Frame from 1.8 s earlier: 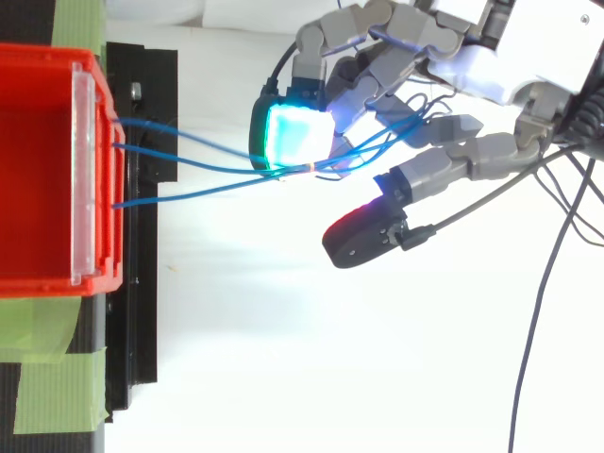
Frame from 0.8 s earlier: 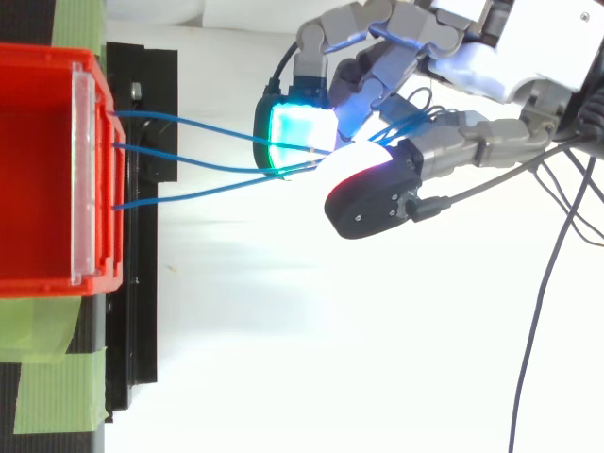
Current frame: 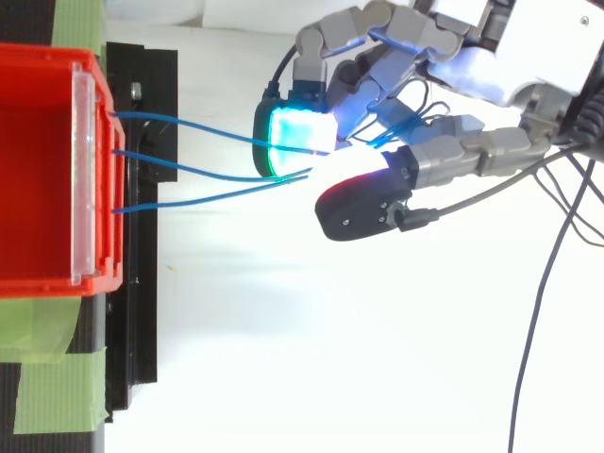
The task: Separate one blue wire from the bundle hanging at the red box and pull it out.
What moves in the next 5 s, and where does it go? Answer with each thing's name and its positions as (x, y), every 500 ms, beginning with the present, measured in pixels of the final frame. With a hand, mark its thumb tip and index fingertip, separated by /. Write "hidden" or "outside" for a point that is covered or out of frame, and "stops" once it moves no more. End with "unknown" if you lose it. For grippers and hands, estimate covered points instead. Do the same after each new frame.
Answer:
blue wire: (307, 151) (307, 165) (307, 154) (307, 149) (307, 148) (307, 147) (307, 149) (307, 155) (307, 164) (307, 154) (307, 153)
grey robot hand: (315, 193)/(298, 172) (315, 206)/(296, 173) (324, 208)/(295, 170) (321, 199)/(295, 167) (318, 190)/(296, 168) (315, 183)/(297, 168) (312, 181)/(297, 170) (311, 189)/(293, 171) (312, 204)/(286, 170) (320, 209)/(285, 169) (318, 202)/(286, 167)

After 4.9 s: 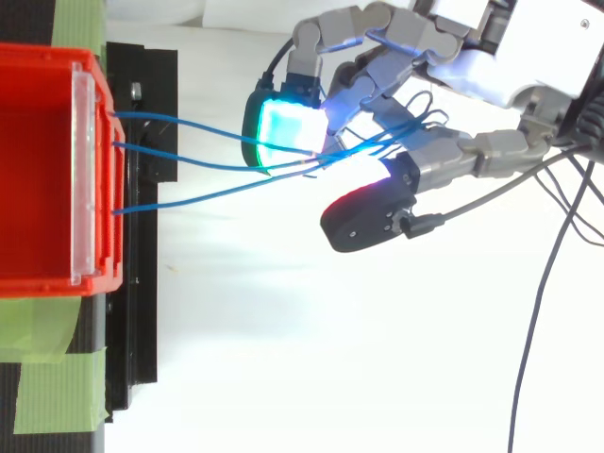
grey robot hand: (318, 207)/(285, 167) (317, 183)/(289, 168) (324, 212)/(290, 169) (319, 199)/(293, 174) (313, 187)/(293, 174) (311, 188)/(293, 175) (310, 192)/(290, 171) (309, 196)/(288, 170) (308, 208)/(283, 168) (311, 206)/(284, 168) (314, 197)/(284, 167)

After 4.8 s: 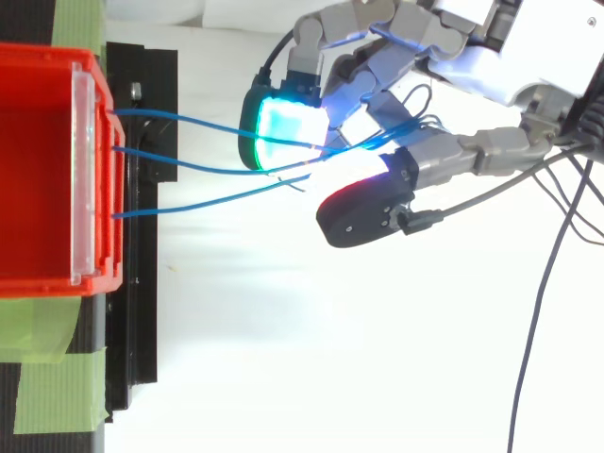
blue wire: (297, 164) (297, 164) (297, 165) (297, 169) (297, 171) (297, 174) (297, 174) (297, 175) (297, 176) (297, 178) (297, 181)
blue wire: (299, 178) (299, 179) (299, 181) (299, 185) (299, 186) (299, 186) (299, 187) stops
grey robot hand: (314, 200)/(284, 167) (315, 192)/(285, 167) (314, 186)/(286, 168) (311, 186)/(288, 171) (311, 193)/(290, 172) (314, 207)/(289, 174) (323, 227)/(289, 175) (327, 200)/(290, 175) (320, 203)/(292, 176) (316, 206)/(292, 178) (313, 214)/(292, 179)

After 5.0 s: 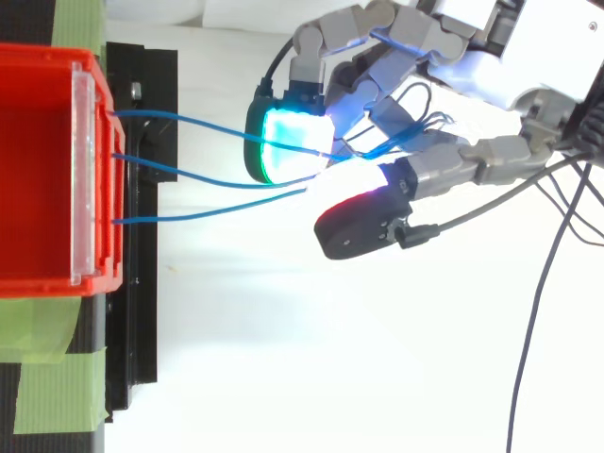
blue wire: (297, 181) (297, 181) (297, 180) (297, 181) (297, 189) (297, 192) (297, 192) (297, 193) (297, 193) (297, 196) (297, 200)
grey robot hand: (313, 214)/(292, 179) (321, 224)/(292, 180) (320, 209)/(292, 180) (312, 186)/(293, 181) (309, 205)/(291, 182) (311, 220)/(290, 183) (314, 216)/(291, 183) (315, 206)/(293, 184) (317, 195)/(295, 185) (317, 189)/(298, 187) (316, 193)/(297, 190)

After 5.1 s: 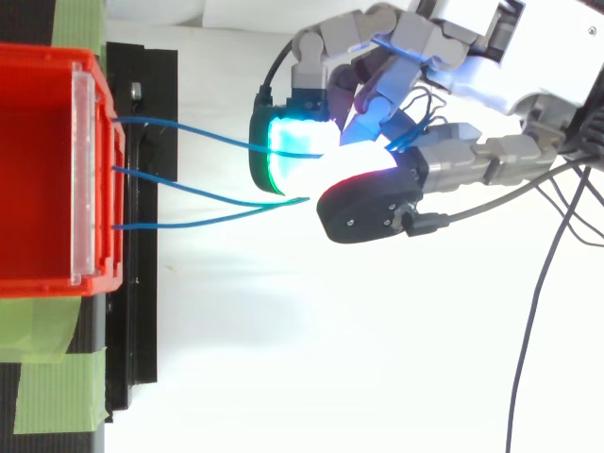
blue wire: (307, 156) (307, 156) (302, 157) (316, 134) (315, 135) (314, 136) (317, 149) (320, 155) stops
blue wire: (297, 200) (295, 199) (290, 194) (304, 170) (303, 170) (303, 170) (307, 177) (311, 181) stops
blue wire: (299, 200) (297, 199) (292, 198) (304, 176) (303, 176) (303, 176) (307, 183) (311, 186) stops
grey robot hand: (316, 194)/(297, 191) (313, 196)/(296, 190) (303, 200)/(293, 185) (320, 182)/(311, 157) (320, 181)/(312, 158) (320, 180)/(314, 158) (323, 187)/(322, 169) (326, 190)/(327, 173) stops

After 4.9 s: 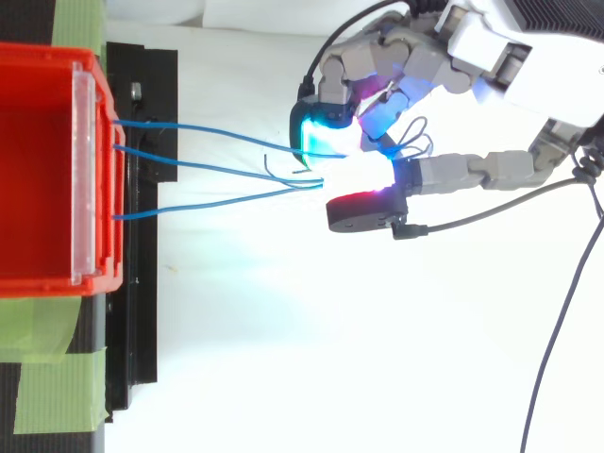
blue wire: (321, 156) (318, 157) (318, 193) (319, 244) (318, 248) (316, 248) (307, 243) (299, 241) (296, 238) (294, 236) (293, 229)
blue wire: (311, 181) (309, 183) (304, 211) (251, 302) (227, 282) (217, 274) (212, 262) stops
blue wire: (311, 187) (309, 189) (308, 221) (314, 286) (314, 294) (313, 299) (240, 309) (191, 301) (188, 290) stops
grey robot hand: (327, 191)/(328, 174) (327, 193)/(328, 176) (332, 234)/(330, 211) (352, 298)/(342, 277) (363, 318)/(338, 291) (372, 335)/(333, 296) (379, 336)/(328, 288) (372, 324)/(328, 283) (362, 313)/(332, 286) (360, 310)/(336, 290) (357, 299)/(337, 281)

